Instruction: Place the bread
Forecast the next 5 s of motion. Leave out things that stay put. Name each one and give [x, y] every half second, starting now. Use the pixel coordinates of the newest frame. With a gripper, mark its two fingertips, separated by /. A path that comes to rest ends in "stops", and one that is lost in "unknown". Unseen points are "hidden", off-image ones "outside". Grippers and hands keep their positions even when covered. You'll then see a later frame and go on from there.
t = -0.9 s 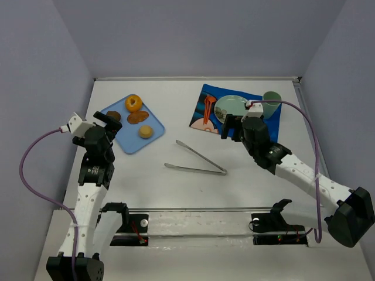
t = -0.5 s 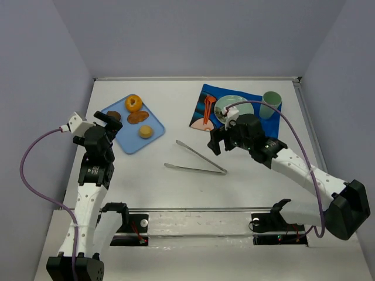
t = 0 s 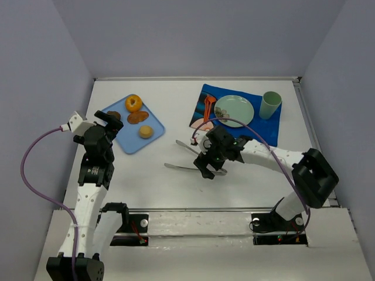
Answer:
metal tongs: [198, 162] [196, 158] [196, 147] [195, 122] [182, 125] [171, 129] [165, 134] [164, 136] [222, 105] [239, 118] [212, 105]
round yellow bun: [146, 132] [146, 132] [146, 132] [146, 132] [146, 132] [146, 132] [145, 132] [147, 131] [213, 86] [237, 108] hidden
robot's right gripper: [203, 176]/[212, 161] [201, 171]/[210, 156] [202, 162]/[203, 159] [197, 132]/[200, 130] [185, 134]/[192, 129] [173, 138]/[180, 131] [167, 138]/[175, 131] [168, 141]/[170, 138] [218, 111]/[222, 111] [236, 122]/[245, 124] [230, 107]/[240, 108]

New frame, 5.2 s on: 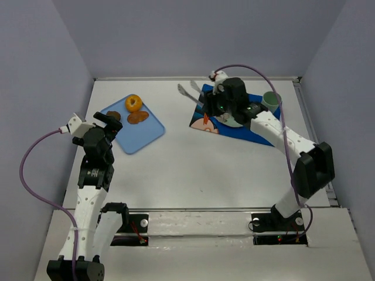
metal tongs: [202, 101] [156, 115] [156, 115] [156, 119] [158, 123] [186, 102] [229, 111] [235, 113] [230, 111] [219, 119] [203, 156]
oblong orange-brown bread: [138, 117] [138, 117] [138, 117] [138, 117] [134, 122] [167, 85] hidden [232, 102] stops
robot's right gripper: [203, 108]/[212, 104] [162, 121]/[165, 113] [164, 122]/[168, 111] [164, 126]/[168, 117] [165, 128]/[166, 123] [189, 106]/[194, 103] [235, 117]/[240, 117] [232, 119]/[242, 119] [234, 113]/[245, 114] [219, 120]/[229, 116] [209, 168]/[218, 161]

